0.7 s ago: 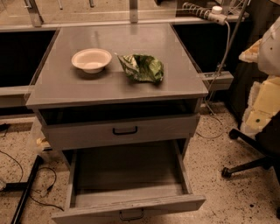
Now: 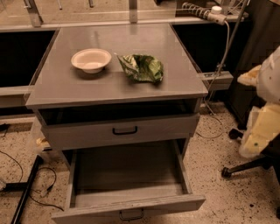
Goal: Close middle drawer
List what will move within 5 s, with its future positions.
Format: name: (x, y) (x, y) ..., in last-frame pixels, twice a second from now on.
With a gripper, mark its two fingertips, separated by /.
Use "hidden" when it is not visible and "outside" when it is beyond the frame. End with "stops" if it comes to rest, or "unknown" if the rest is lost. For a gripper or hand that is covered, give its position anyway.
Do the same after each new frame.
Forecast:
robot gripper with yellow fingers: (238, 80)/(245, 154) (225, 117)/(229, 163) (213, 155)/(214, 171) (209, 159)/(211, 165) (204, 160)/(206, 166) (199, 162)/(200, 169) (194, 165)/(195, 171) (189, 170)/(190, 175) (184, 183)/(184, 188) (177, 199)/(177, 203) (172, 208)/(173, 213)

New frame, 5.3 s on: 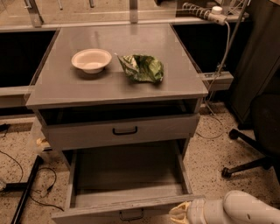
gray wooden drawer with black handle: (128, 181) (128, 181) (128, 181) (128, 178) (127, 175) (127, 169) (126, 156) (125, 147) (124, 144) (124, 143) (123, 141)
robot gripper with yellow fingers: (169, 213)/(171, 218) (167, 213)/(168, 218) (167, 211)/(167, 215) (168, 206)/(170, 218) (169, 201)/(174, 221) (168, 195)/(173, 217) (164, 186)/(165, 199) (160, 175)/(159, 182) (159, 161)/(158, 165) (161, 159)/(159, 167) (162, 157)/(157, 176)

